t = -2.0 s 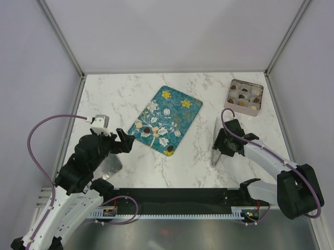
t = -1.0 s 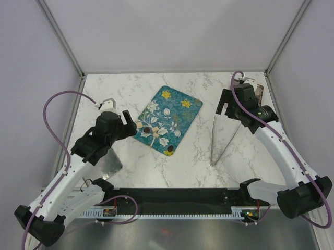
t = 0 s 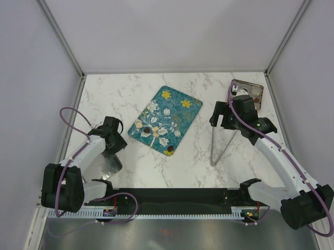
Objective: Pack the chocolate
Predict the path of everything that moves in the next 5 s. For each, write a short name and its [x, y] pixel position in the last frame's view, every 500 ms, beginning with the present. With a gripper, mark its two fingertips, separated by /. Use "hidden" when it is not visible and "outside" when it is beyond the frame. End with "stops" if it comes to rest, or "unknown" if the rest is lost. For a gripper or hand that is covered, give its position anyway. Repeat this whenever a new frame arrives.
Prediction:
pink tin lid with rabbit picture: [102, 162] [102, 162] [104, 164] [119, 148] [134, 131] [151, 140] [160, 144] [163, 142] [162, 117] [206, 81] [234, 74]
robot's left gripper: [112, 156]/[123, 148] [114, 157]/[122, 149] [118, 152]/[120, 152] [124, 137]/[124, 137] [138, 126]/[138, 126] [153, 144]/[153, 144] [160, 147]/[160, 147] [162, 145]/[162, 145] [146, 99]/[155, 101] [145, 82]/[156, 81] [160, 97]/[173, 95]
robot's right gripper: [211, 120]/[228, 122] [211, 121]/[227, 124] [210, 121]/[227, 123] [200, 116]/[215, 118] [185, 97]/[196, 85] [174, 119]/[173, 97] [174, 137]/[168, 117] [171, 141]/[170, 138] [163, 123]/[163, 121] [213, 76]/[215, 76] [246, 74]/[246, 75]

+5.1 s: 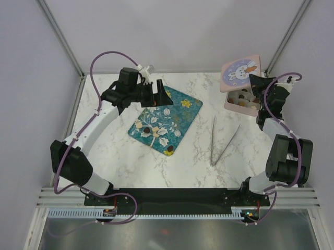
pink tin lid with rabbit picture: [241, 73] [243, 79] [245, 84] [245, 89] [245, 92] stops
robot's left gripper: [159, 104]/[172, 103] [150, 123]/[163, 123] [147, 123]/[160, 124] [146, 123]/[160, 124] stops
robot's right gripper: [251, 75]/[251, 76] [253, 82]/[253, 83] [255, 88]/[255, 89] [255, 93]/[255, 94] [255, 97]/[254, 98] [255, 97]/[255, 98] [256, 97]/[256, 98] [256, 97]/[256, 98] [257, 96]/[256, 98] [258, 97]/[258, 99] [264, 101]/[264, 104]

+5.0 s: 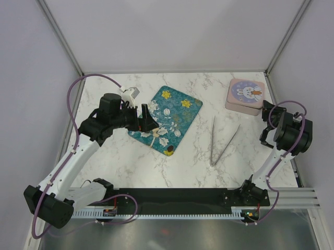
pink tin lid with rabbit picture: [246, 93] [246, 93] [246, 93] [245, 92] [243, 91] [237, 90] [228, 89] stops
pink tin box of chocolates: [245, 97] [245, 97] [245, 97] [245, 97] [244, 97] [237, 96] [229, 96] stops
robot's left gripper: [144, 123]/[158, 125] [144, 124]/[158, 125] [143, 125]/[157, 126] [143, 125]/[157, 127] [143, 126]/[157, 128] [150, 110]/[164, 112] [179, 90]/[187, 90] [199, 87]/[205, 87] [208, 93]/[213, 92] [210, 92]/[212, 91] [209, 91]/[210, 91]
robot's right gripper: [264, 101]/[264, 104] [267, 102]/[267, 108] [267, 87]/[271, 97] [257, 91]/[264, 102] [253, 93]/[260, 102] [250, 94]/[257, 102] [239, 95]/[245, 100] [237, 94]/[245, 100] [237, 93]/[245, 99] [238, 90]/[246, 95] [238, 90]/[246, 95]

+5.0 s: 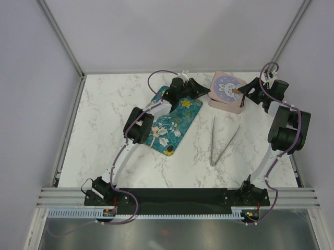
pink tin lid with rabbit picture: [228, 89] [226, 87] [225, 88] [224, 88] [222, 87] [224, 88] [229, 86] [231, 85] [232, 88] [233, 92] [235, 92]
robot's left gripper: [209, 91]/[209, 90] [208, 87]/[208, 86] [207, 90]/[207, 89] [203, 93]/[204, 92] [202, 93]/[202, 93] [204, 95]/[204, 95] [205, 96]/[206, 95] [206, 91]/[209, 88] [210, 92]/[212, 89] [211, 94]/[213, 91] [212, 95]/[214, 92]
robot's right gripper: [238, 90]/[246, 95] [238, 86]/[245, 92] [234, 87]/[242, 94] [235, 89]/[244, 95] [232, 88]/[239, 93] [233, 89]/[234, 90] [238, 86]/[238, 87] [244, 88]/[244, 89] [244, 91]/[244, 92] [245, 94]/[245, 95] [246, 95]/[247, 97]

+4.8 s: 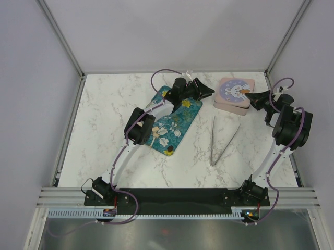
robot's left gripper: [212, 94]/[214, 92] [212, 95]/[215, 92] [212, 95]/[215, 92] [214, 98]/[217, 96] [214, 98]/[216, 96] [213, 100]/[216, 98] [213, 101]/[216, 99] [213, 102]/[215, 100] [212, 104]/[213, 102] [216, 90]/[216, 90] [217, 104]/[217, 104]
robot's right gripper: [246, 95]/[246, 96] [250, 95]/[251, 98] [251, 94]/[253, 98] [253, 97]/[255, 102] [252, 97]/[254, 100] [251, 97]/[255, 101] [248, 97]/[252, 102] [248, 100]/[251, 103] [247, 100]/[251, 103] stops

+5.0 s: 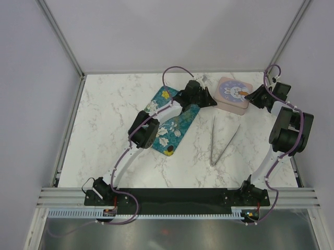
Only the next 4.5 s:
robot's left gripper: [216, 104]/[216, 104] [216, 103]/[216, 103] [219, 90]/[219, 89] [217, 100]/[217, 100] [217, 100]/[217, 100] [218, 101]/[218, 101] [217, 102]/[217, 102] [201, 85]/[203, 85] [166, 92]/[180, 96] [145, 114]/[158, 121]
robot's right gripper: [245, 99]/[248, 101] [244, 100]/[247, 102] [244, 100]/[247, 102] [243, 101]/[246, 103] [245, 102]/[249, 105] [240, 89]/[240, 89] [231, 89]/[231, 89] [233, 84]/[233, 84] [240, 77]/[255, 83] [235, 110]/[250, 115]

